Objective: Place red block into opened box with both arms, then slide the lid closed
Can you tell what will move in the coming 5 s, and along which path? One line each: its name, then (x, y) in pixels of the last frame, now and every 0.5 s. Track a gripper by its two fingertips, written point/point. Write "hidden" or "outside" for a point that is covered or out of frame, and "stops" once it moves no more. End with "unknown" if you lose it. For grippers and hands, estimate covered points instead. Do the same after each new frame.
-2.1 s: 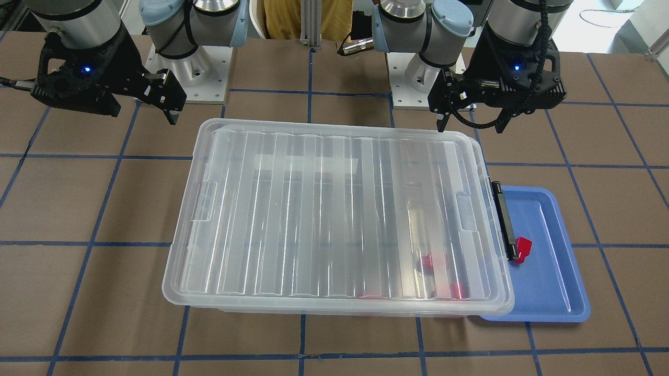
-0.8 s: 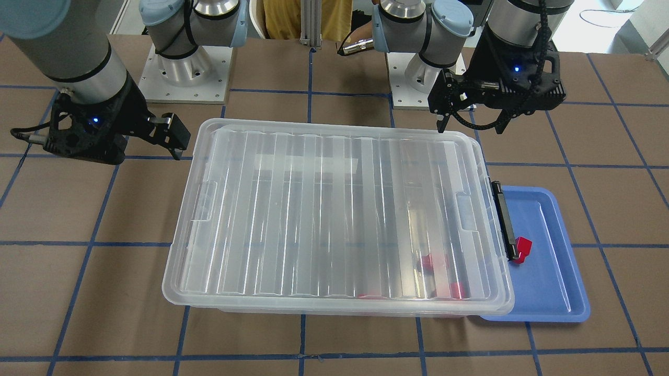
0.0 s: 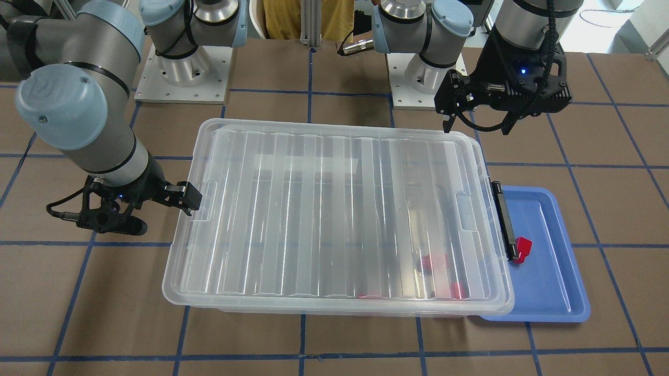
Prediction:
clear plastic lid: (338, 214) (338, 214) (324, 214) (308, 213) (286, 212) (264, 211) (246, 211) (238, 211) stops
red block: (522, 249) (522, 249) (522, 249) (522, 249) (522, 249) (522, 249) (522, 249) (522, 249) (522, 249) (523, 248) (542, 241)
robot's left gripper: (500, 132)/(447, 130) (500, 133)/(447, 131) (507, 137)/(454, 132) (559, 153)/(509, 144) (604, 182)/(560, 166) (587, 226)/(549, 208) (562, 247)/(527, 229) (552, 254)/(519, 236) (542, 254)/(510, 236) (530, 251)/(507, 240) (540, 251)/(527, 246)
robot's right gripper: (189, 210)/(142, 204) (190, 213)/(145, 207) (181, 213)/(135, 208) (163, 215)/(116, 210) (139, 215)/(91, 212) (120, 215)/(72, 213) (99, 213)/(50, 214) (91, 213)/(42, 214) (88, 212)/(39, 212) (82, 180)/(28, 179) (79, 149)/(23, 146)

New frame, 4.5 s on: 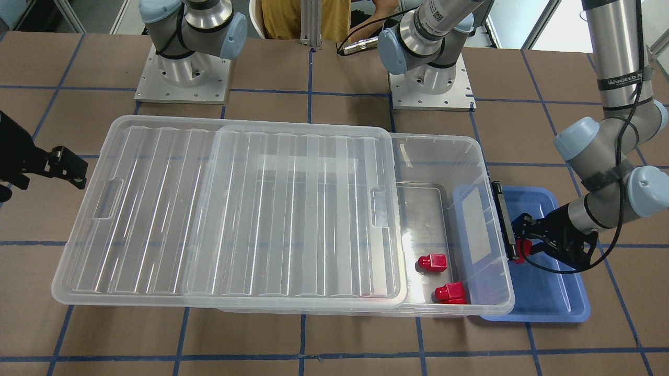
red block: (522, 249) (540, 242) (556, 234) (508, 224) (461, 213) (434, 213) (425, 222) (421, 227) (419, 229) stops
robot's left gripper: (531, 252)/(506, 239) (537, 252)/(525, 246) (558, 232)/(543, 227) (490, 201)/(474, 196) (447, 202)/(433, 199) (436, 210)/(422, 208) (428, 218)/(414, 216) (425, 222)/(412, 220) (429, 225)/(411, 222) (453, 223)/(416, 220) (477, 197)/(432, 193)
robot's right gripper: (82, 185)/(29, 184) (79, 150)/(24, 147) (71, 142)/(13, 137) (75, 143)/(18, 139) (79, 143)/(23, 139) (80, 142)/(24, 139) (82, 144)/(26, 141) (88, 144)/(34, 142) stops

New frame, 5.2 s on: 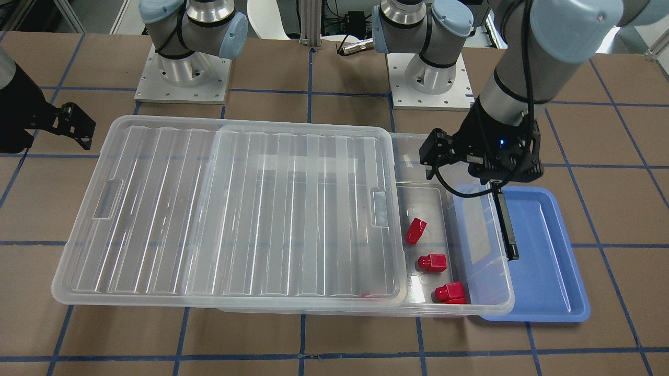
clear plastic lid: (234, 211) (234, 211) (234, 211) (234, 211) (244, 211) (261, 211) (295, 213) (317, 215) (337, 217) stops
robot's left gripper: (478, 182)/(429, 177) (475, 143)/(421, 139) (485, 142)/(432, 139) (488, 142)/(435, 138) (490, 141)/(436, 138) (489, 141)/(436, 138) (489, 141)/(436, 138) (492, 139)/(438, 137) (495, 135)/(442, 134) stops
robot's right gripper: (87, 146)/(32, 143) (82, 157)/(28, 154) (80, 182)/(28, 180) (76, 187)/(27, 186) (93, 191)/(47, 191) (112, 195)/(67, 194) (145, 201)/(100, 199) (175, 208)/(131, 204) (184, 210)/(141, 205) stops

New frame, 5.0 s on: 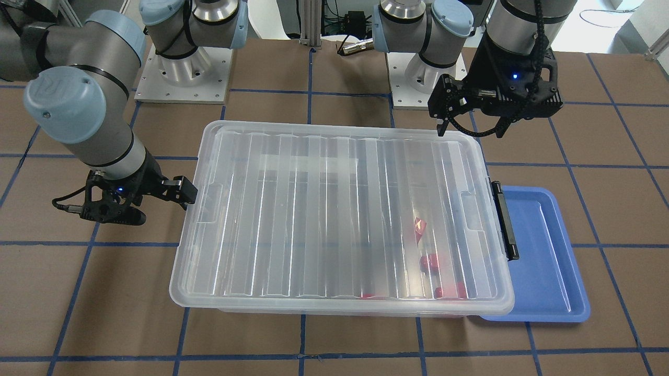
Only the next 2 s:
robot's right gripper: (186, 206)/(142, 201) (175, 181)/(128, 176) (163, 150)/(112, 143) (164, 143)/(113, 136) (166, 142)/(115, 136)

